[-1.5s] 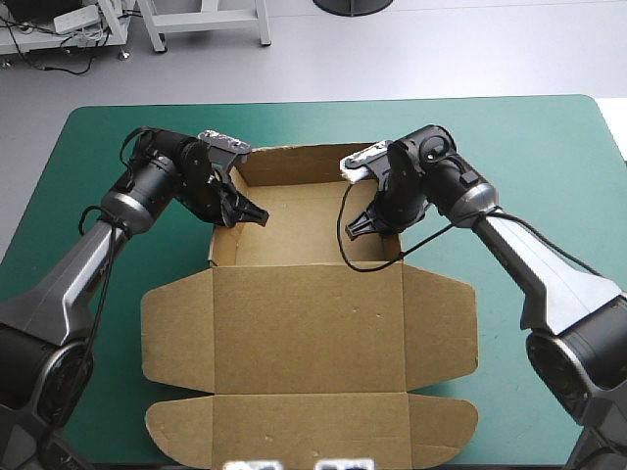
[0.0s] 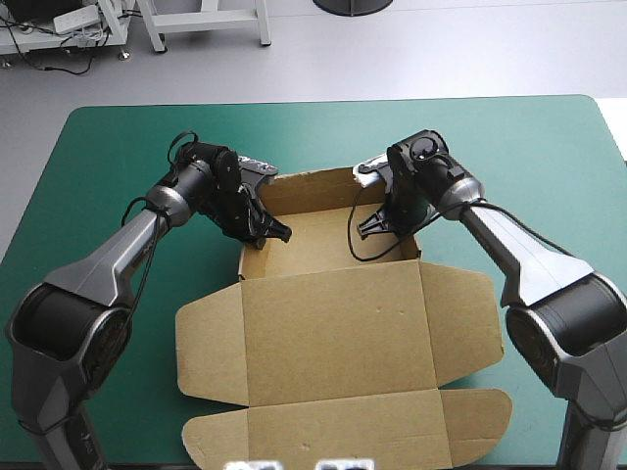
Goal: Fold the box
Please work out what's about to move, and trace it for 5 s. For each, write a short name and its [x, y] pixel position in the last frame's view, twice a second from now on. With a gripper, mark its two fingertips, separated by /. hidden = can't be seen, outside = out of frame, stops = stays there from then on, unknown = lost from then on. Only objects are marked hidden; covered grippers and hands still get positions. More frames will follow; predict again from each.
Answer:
brown cardboard box: [339, 330] [340, 331] [339, 328] [336, 324] [334, 318] [332, 315] [332, 315] [332, 315] [332, 315] [339, 316] [400, 304]
left gripper: [251, 241]/[260, 244] [240, 241]/[272, 251] [237, 236]/[270, 248] [233, 230]/[264, 242] [233, 213]/[263, 223] [206, 195]/[234, 200] [134, 238]/[165, 244] [90, 308]/[128, 316] [74, 344]/[118, 351] stops
right gripper: [401, 232]/[409, 229] [384, 245]/[415, 232] [381, 246]/[416, 231] [380, 238]/[415, 224] [384, 215]/[414, 202] [394, 203]/[424, 187] [411, 218]/[441, 201] [403, 225]/[433, 210] [391, 233]/[423, 220] [404, 223]/[415, 219] [439, 201]/[447, 197]

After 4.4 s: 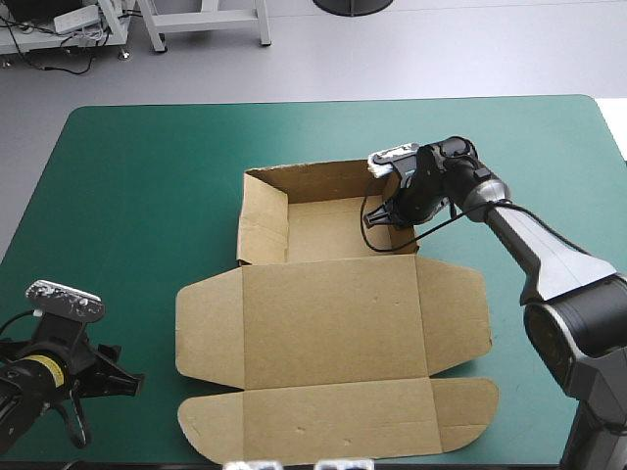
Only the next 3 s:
brown cardboard box: [333, 317] [391, 306] [483, 290] [521, 285] stops
left gripper: [74, 345]/[118, 352] [74, 344]/[117, 351] [73, 343]/[117, 350] [73, 343]/[117, 350] [74, 342]/[118, 349] [80, 335]/[123, 342] [91, 329]/[133, 336]
right gripper: [402, 225]/[412, 221] [429, 201]/[436, 197] [543, 203]/[551, 201] [585, 207]/[605, 203] [577, 183]/[610, 178] [521, 156]/[541, 173] [497, 249]/[507, 283]

